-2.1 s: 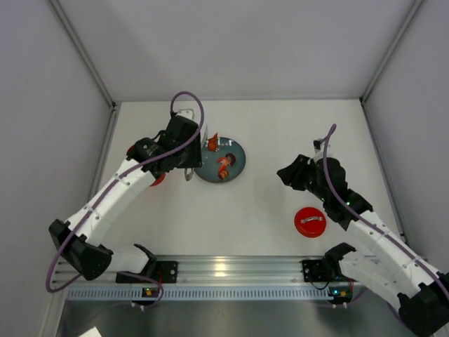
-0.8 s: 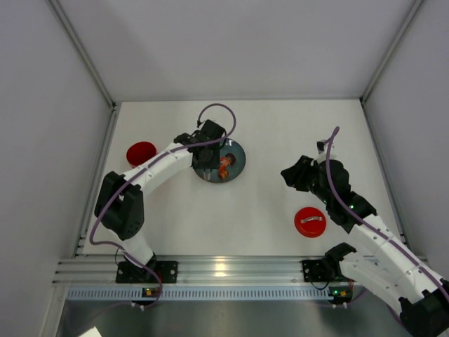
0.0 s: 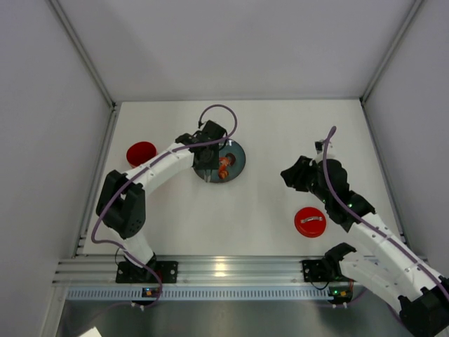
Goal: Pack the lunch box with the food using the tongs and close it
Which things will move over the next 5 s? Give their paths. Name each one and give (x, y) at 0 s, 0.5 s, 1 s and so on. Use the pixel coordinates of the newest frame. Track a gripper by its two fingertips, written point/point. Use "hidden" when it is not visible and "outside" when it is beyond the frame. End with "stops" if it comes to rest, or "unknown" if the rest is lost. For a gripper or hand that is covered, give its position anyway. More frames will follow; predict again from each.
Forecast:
metal tongs: (210, 160) (195, 161) (180, 163) (158, 175) (149, 183) (148, 180) (148, 170) (170, 156) (209, 177) (213, 188) (214, 188)
orange chicken wing: hidden hidden (181, 131) (160, 143) hidden hidden hidden hidden hidden hidden hidden
robot's left gripper: (205, 167)/(213, 167) (200, 163)/(208, 162) (178, 165)/(186, 164) (150, 186)/(159, 184) (144, 193)/(154, 190) (141, 190)/(152, 187) (142, 176)/(153, 173) (171, 161)/(181, 160) (202, 186)/(212, 187) (205, 195)/(216, 196) (207, 195)/(218, 196)
robot's right gripper: (282, 172)/(290, 173) (282, 172)/(289, 174) (280, 174)/(287, 175) (276, 176)/(283, 177) stops

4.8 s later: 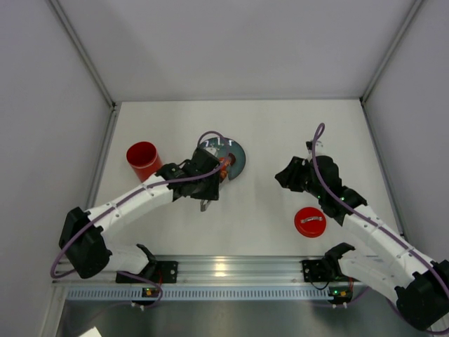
metal tongs: (214, 188) (214, 188) (214, 188) (201, 177) (156, 171) (144, 175) (146, 179) (147, 177) (154, 164) (179, 148) (204, 168)
small orange-brown meat piece: (223, 174) (223, 174) (221, 173) (208, 155) (150, 141) hidden hidden hidden hidden hidden hidden
robot's left gripper: (206, 196)/(218, 197) (208, 195)/(218, 196) (209, 195)/(215, 196) (197, 182)/(204, 182) (150, 176)/(157, 173) (141, 182)/(149, 179) (144, 185)/(152, 182) (144, 184)/(153, 181) (149, 167)/(158, 164) (183, 163)/(194, 162) (202, 182)/(212, 182)

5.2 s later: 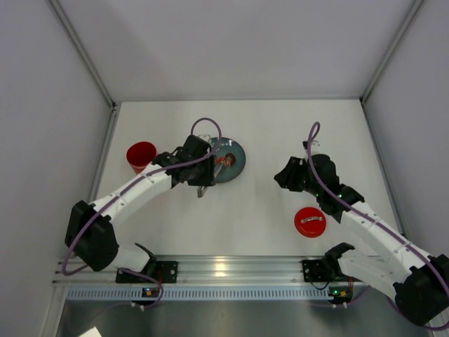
metal tongs: (212, 175) (212, 176) (212, 178) (206, 172) (199, 165) (175, 160) (152, 166) (148, 174) (148, 175) (157, 161) (198, 164)
orange shrimp: (223, 164) (222, 164) (220, 164) (213, 154) (206, 144) (177, 131) (149, 136) (145, 145) hidden hidden hidden
robot's left gripper: (204, 183)/(214, 183) (206, 185)/(216, 185) (207, 186)/(215, 186) (206, 186)/(212, 186) (199, 174)/(205, 174) (172, 164)/(178, 163) (149, 174)/(155, 172) (147, 182)/(153, 180) (145, 185)/(155, 182) (153, 158)/(162, 156) (204, 169)/(214, 168)

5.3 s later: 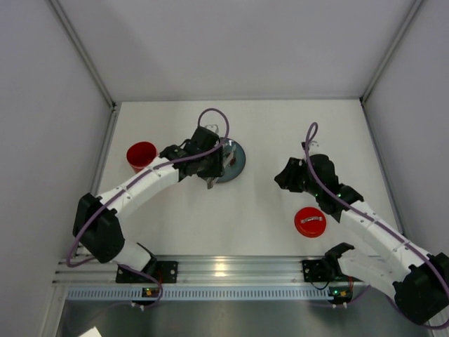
metal tongs: (220, 166) (223, 169) (222, 173) (220, 173) (199, 156) (162, 160) (148, 171) (148, 178) (148, 178) (150, 150) (202, 131)
dark red curved food piece: (231, 159) (231, 159) (230, 159) (226, 157) (202, 131) (157, 131) (141, 143) hidden hidden hidden hidden
robot's left gripper: (214, 173)/(223, 173) (217, 176)/(226, 176) (216, 181)/(225, 181) (217, 181)/(223, 181) (196, 163)/(202, 162) (155, 164)/(162, 162) (145, 180)/(152, 176) (148, 186)/(154, 183) (145, 186)/(156, 181) (147, 165)/(158, 161) (195, 135)/(205, 134)
robot's right gripper: (276, 178)/(283, 178) (276, 178)/(283, 178) (276, 178)/(283, 178) (276, 178)/(284, 179) (276, 179)/(284, 180) (275, 181)/(283, 181) (274, 182)/(281, 182) (274, 182)/(281, 182) (274, 182)/(281, 182) (274, 182)/(281, 182) (287, 167)/(295, 168)

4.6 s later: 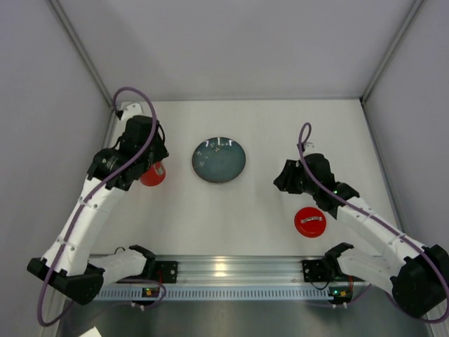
metal tongs: (150, 143) (215, 128) (257, 131) (270, 140) (273, 148) stops
robot's left gripper: (151, 152)/(162, 148) (212, 135)/(222, 134) (256, 139)/(265, 139) (262, 156)/(274, 157) (262, 155)/(278, 159) (269, 145)/(287, 153) (302, 197)/(316, 214) (307, 205)/(319, 221) (308, 211)/(315, 222) (308, 214)/(313, 221) (309, 217)/(310, 218)
robot's right gripper: (275, 181)/(282, 182) (294, 163)/(304, 164) (310, 157)/(322, 159) (310, 156)/(323, 158) (304, 160)/(318, 162) (313, 156)/(327, 158) (324, 157)/(339, 159) (326, 160)/(341, 162) stops

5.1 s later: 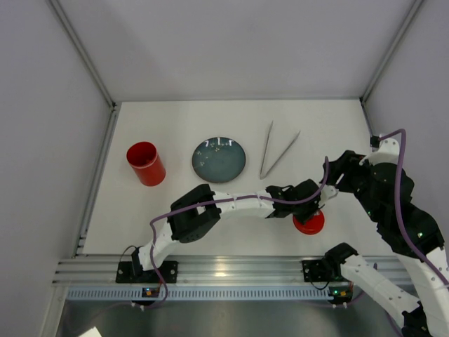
round red lid with handle: (309, 219) (304, 211) (285, 188) (240, 152) (173, 135) (142, 151) (142, 149) (142, 152) (143, 152) (141, 149) (143, 144)
red cylindrical lunch box: (146, 164) (146, 164) (146, 164) (146, 164) (146, 164) (146, 164) (146, 164) (146, 164) (146, 163) (146, 160) (147, 154)
robot's left gripper: (309, 217)/(310, 218) (304, 211)/(305, 213) (294, 185)/(295, 186) (258, 147)/(260, 148) (160, 131)/(162, 131) (133, 149)/(135, 148) (138, 146)/(140, 145) (139, 148)/(140, 147) (138, 150)/(139, 149) (138, 146)/(140, 145) (141, 142)/(145, 138)
robot's right gripper: (325, 163)/(340, 165) (324, 163)/(339, 165) (317, 165)/(332, 166) (312, 165)/(327, 166) (301, 169)/(315, 169) (296, 171)/(309, 170) (296, 172)/(308, 171) (295, 171)/(307, 171) (293, 172)/(306, 172) stops

